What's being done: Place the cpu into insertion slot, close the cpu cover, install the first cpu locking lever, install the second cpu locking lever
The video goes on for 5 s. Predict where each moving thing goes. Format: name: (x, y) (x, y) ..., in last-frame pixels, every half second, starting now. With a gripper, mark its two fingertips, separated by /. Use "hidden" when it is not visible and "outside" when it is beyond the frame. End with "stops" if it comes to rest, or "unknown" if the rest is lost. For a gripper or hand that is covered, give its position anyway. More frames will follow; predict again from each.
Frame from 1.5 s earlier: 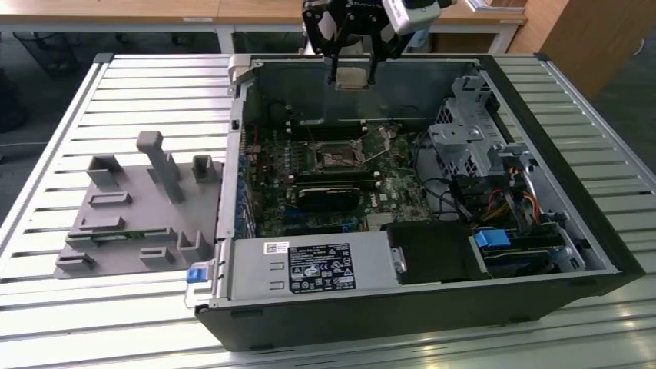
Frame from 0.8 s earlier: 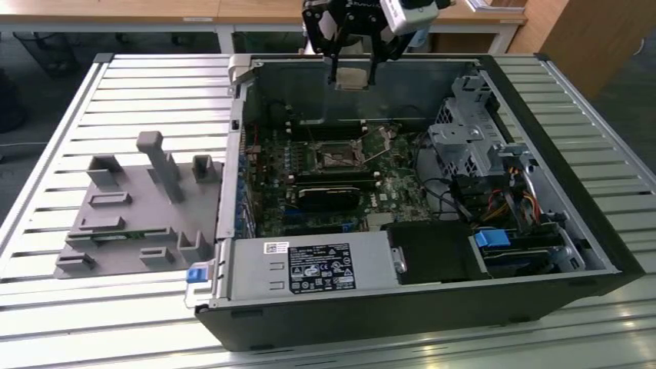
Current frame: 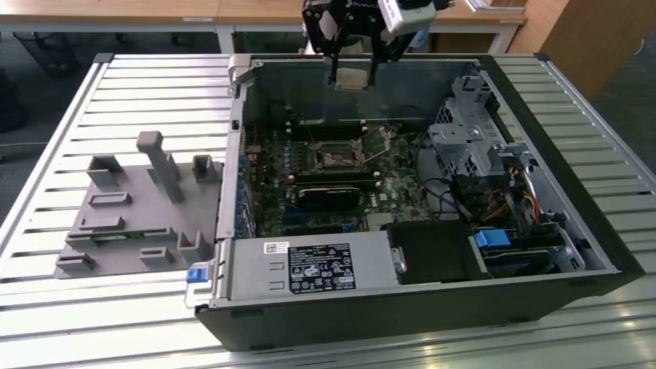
gripper: (366, 93)/(335, 90) (366, 94)/(335, 90) (366, 95)/(336, 90) (367, 96)/(337, 90) (367, 98)/(337, 90) (367, 99)/(338, 90) (367, 100)/(339, 90) (367, 101)/(340, 90) (367, 103)/(341, 91) (367, 105)/(342, 92) (366, 108)/(343, 94)

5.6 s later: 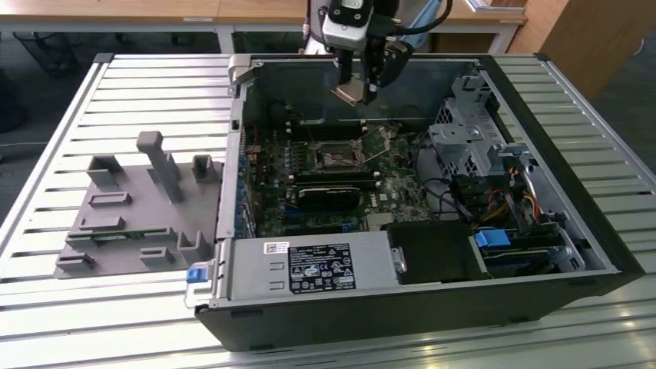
square silver CPU: (352, 92) (352, 94) (352, 95) (352, 97) (352, 99) (352, 100) (352, 102) (351, 103) (350, 104) (348, 106) (347, 109)
gripper: (366, 112)/(345, 96) (365, 114)/(346, 97) (364, 116)/(347, 98) (363, 118)/(349, 99) (362, 120)/(350, 101) (361, 122)/(352, 102) (360, 124)/(353, 104) (358, 125)/(352, 105) (356, 124)/(351, 105) (355, 127)/(350, 108) (355, 130)/(349, 111)

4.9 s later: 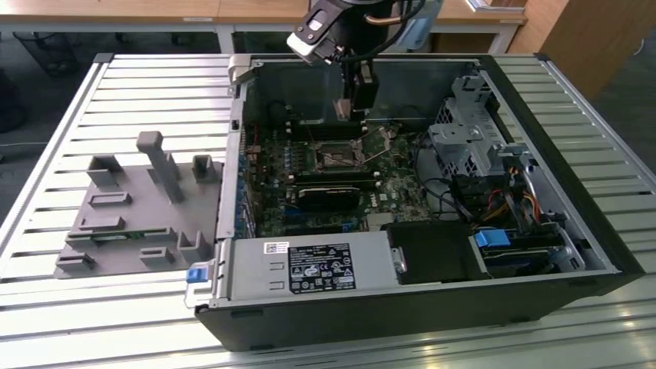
square silver CPU: (347, 109) (347, 111) (346, 114) (344, 118) (344, 120) (343, 123) (342, 126) (342, 129) (341, 131) (340, 134) (340, 136)
gripper: (355, 129)/(349, 110) (354, 132)/(349, 113) (353, 134)/(348, 115) (351, 138)/(347, 119) (351, 140)/(346, 121) (349, 143)/(345, 124) (348, 146)/(344, 127) (347, 149)/(343, 130) (346, 150)/(342, 131) (346, 152)/(342, 134) (345, 156)/(342, 137)

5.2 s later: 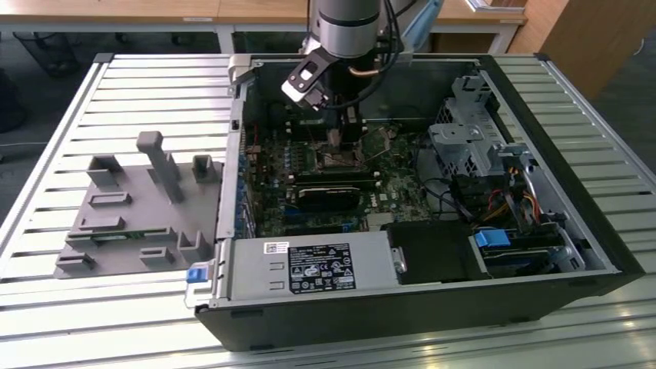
square silver CPU: (339, 137) (339, 140) (338, 142) (337, 145) (337, 147) (337, 149) stops
gripper: (345, 157)/(341, 138) (343, 159)/(340, 141) (343, 161)/(339, 143) (341, 163)/(338, 145) (341, 165)/(337, 147) (340, 166)/(337, 148) (340, 167)/(337, 149) stops

